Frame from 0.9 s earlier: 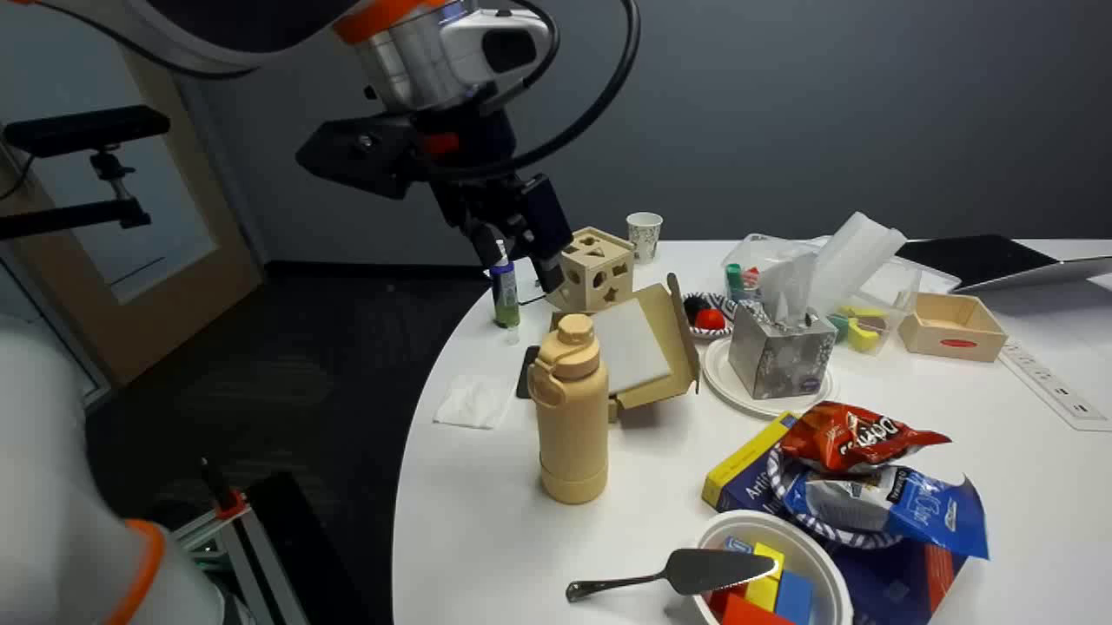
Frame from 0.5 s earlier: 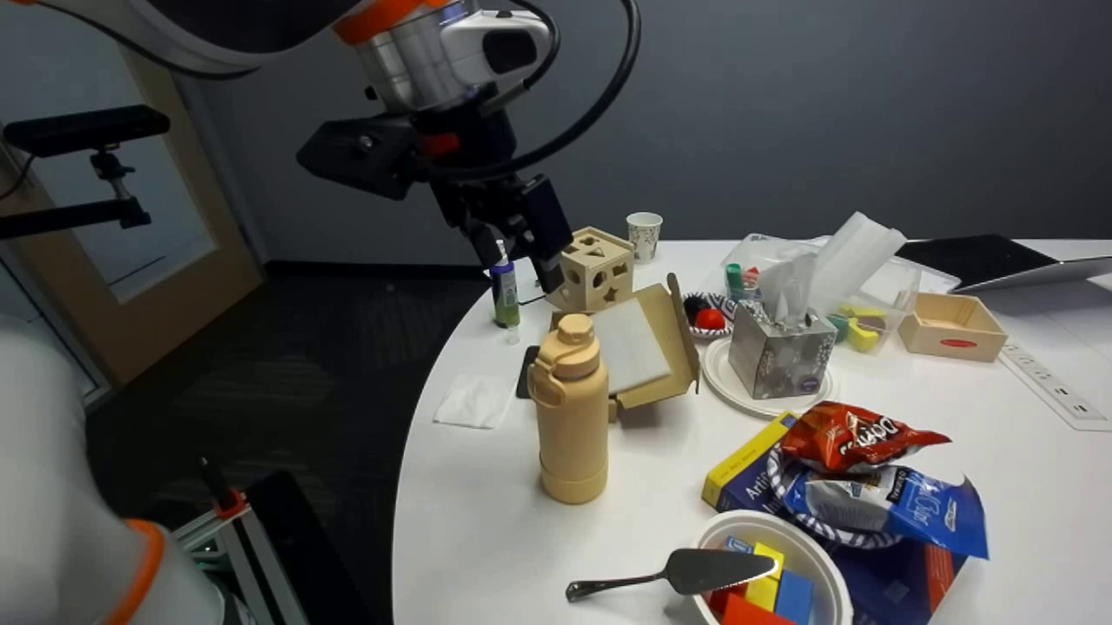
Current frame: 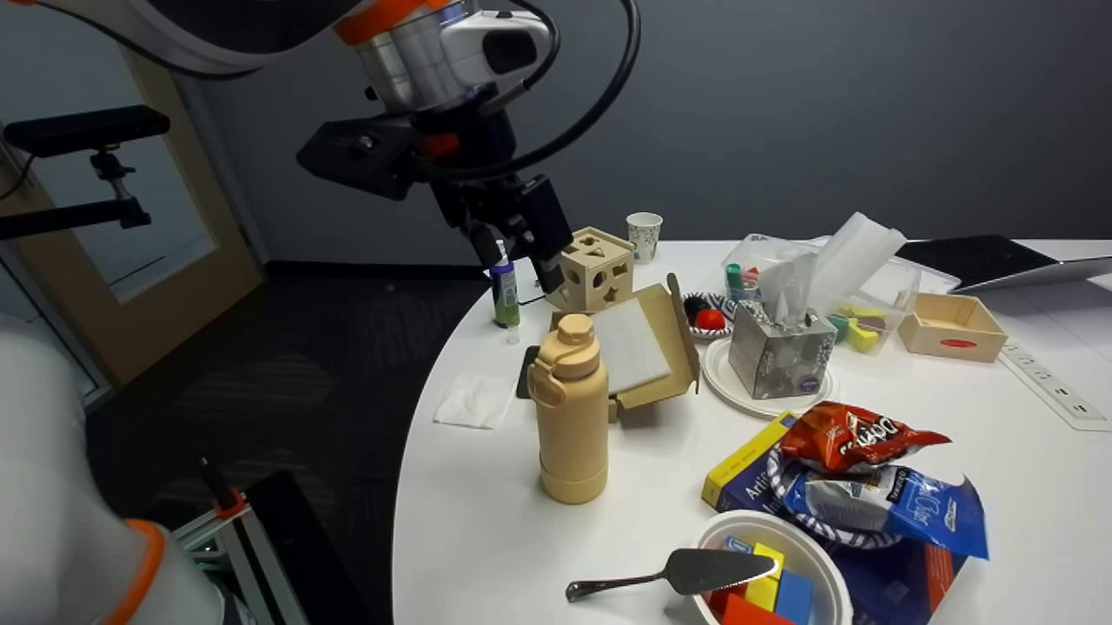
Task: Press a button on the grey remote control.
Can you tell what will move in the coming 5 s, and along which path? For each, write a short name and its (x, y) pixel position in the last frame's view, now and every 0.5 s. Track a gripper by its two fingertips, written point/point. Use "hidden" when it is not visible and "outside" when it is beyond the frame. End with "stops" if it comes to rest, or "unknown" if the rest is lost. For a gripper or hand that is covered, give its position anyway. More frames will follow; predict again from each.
gripper: (554, 287)/(497, 266) (553, 287)/(496, 268) (535, 286)/(482, 280) (541, 322)/(492, 311) (524, 335)/(499, 328) (513, 343)/(512, 343) (513, 352)/(513, 351) (523, 358)/(522, 358) (532, 359)/(532, 359) stops

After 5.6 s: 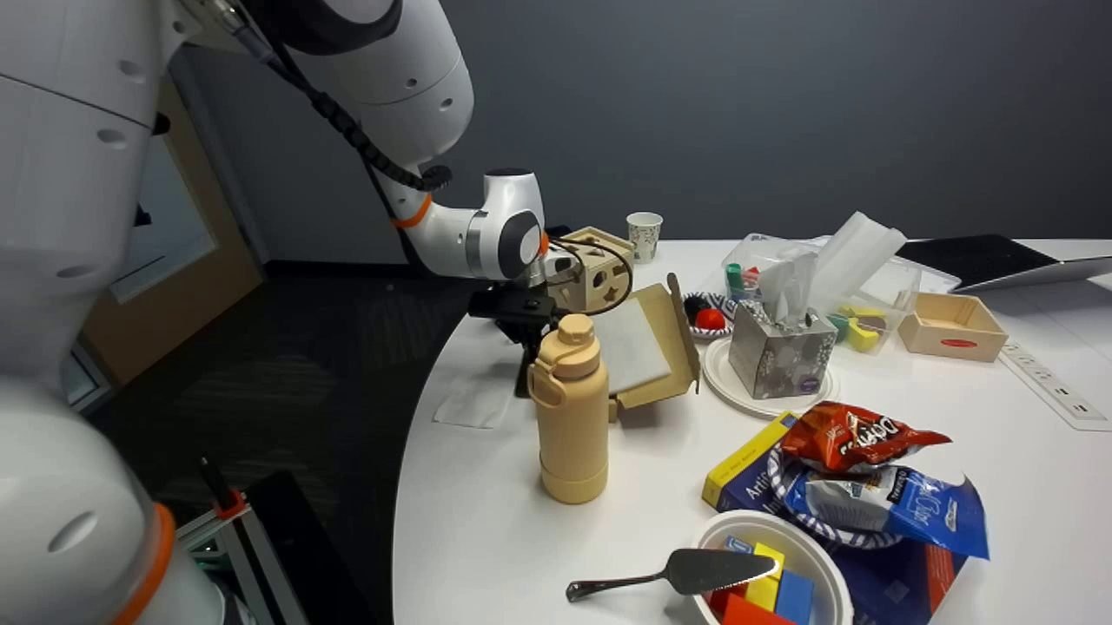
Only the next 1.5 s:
gripper: (535, 359)/(534, 359) (533, 359)/(532, 359) (529, 345)/(529, 345) (541, 311)/(527, 311)

